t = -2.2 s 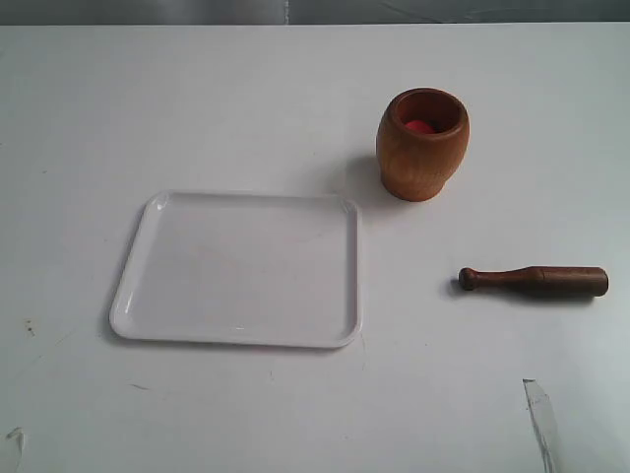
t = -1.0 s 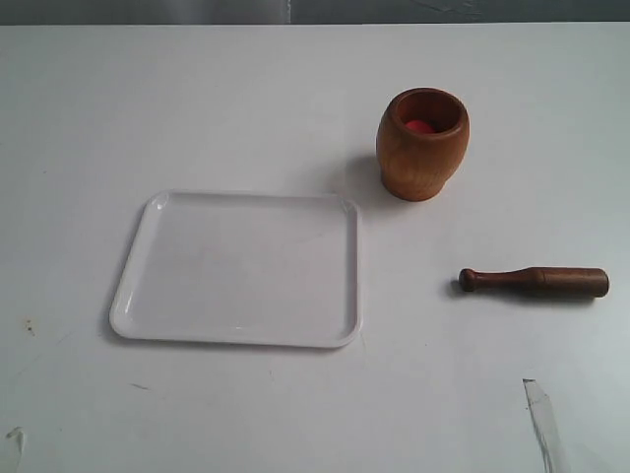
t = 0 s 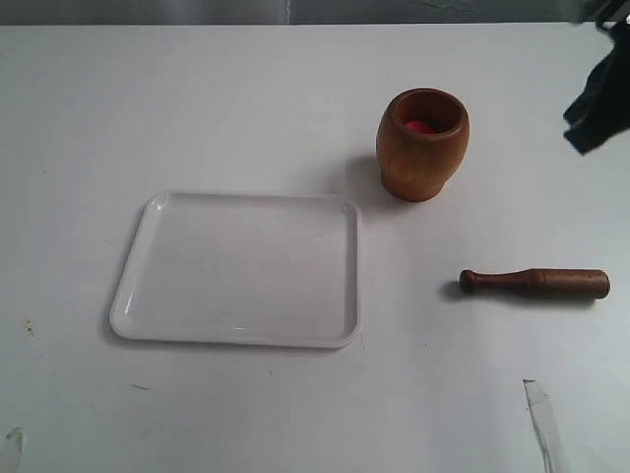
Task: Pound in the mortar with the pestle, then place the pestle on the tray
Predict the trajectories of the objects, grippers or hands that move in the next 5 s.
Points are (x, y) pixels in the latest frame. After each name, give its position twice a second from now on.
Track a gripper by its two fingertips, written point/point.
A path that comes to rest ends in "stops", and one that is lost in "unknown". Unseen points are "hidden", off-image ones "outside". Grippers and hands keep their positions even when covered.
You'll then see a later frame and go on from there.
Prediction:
wooden pestle: (534, 283) (534, 283) (534, 283) (534, 283) (534, 283) (503, 219) (464, 140) (451, 87) (453, 57) (448, 45) (443, 45)
robot's right gripper: (579, 114)/(579, 114) (478, 260)/(478, 260) (480, 300)/(479, 263) (492, 287)/(497, 240) (489, 304)/(496, 258) (484, 276)/(487, 258) (438, 166)/(448, 147) outside (446, 25)/(467, 21) (435, 63)/(455, 59) outside

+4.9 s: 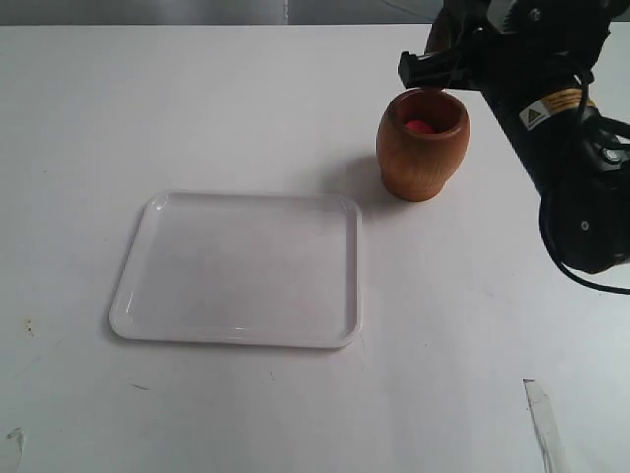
wooden pestle: (445, 35) (433, 84) (456, 10) (438, 70) (454, 21) (438, 68) (455, 22) (419, 72) (369, 50) (288, 180) (282, 248)
robot's right gripper: outside (428, 64)/(447, 59) outside (428, 65)/(447, 61) outside (427, 65)/(447, 61) outside (428, 30)/(448, 24) outside (246, 164)/(260, 149) (244, 257)/(251, 240)

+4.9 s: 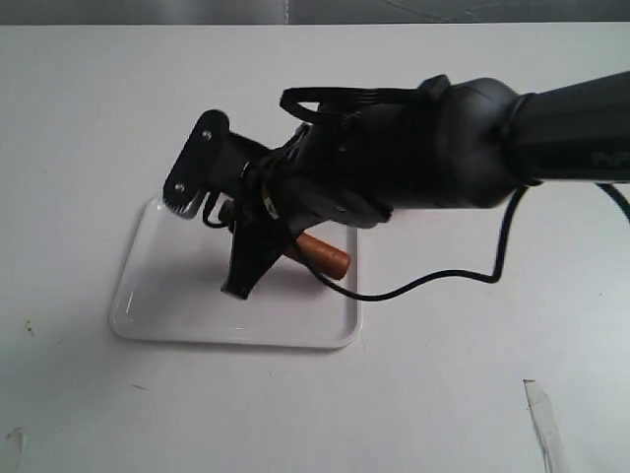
wooden pestle: (285, 239) (268, 284) (260, 297) (256, 317) (256, 322) stops
robot's right gripper: (244, 225)/(253, 208) (223, 284)/(227, 265) (171, 233)/(193, 180) (151, 50)/(151, 50) (294, 2)/(294, 2) outside outside (551, 339)/(551, 339) (556, 337)/(556, 337) outside outside

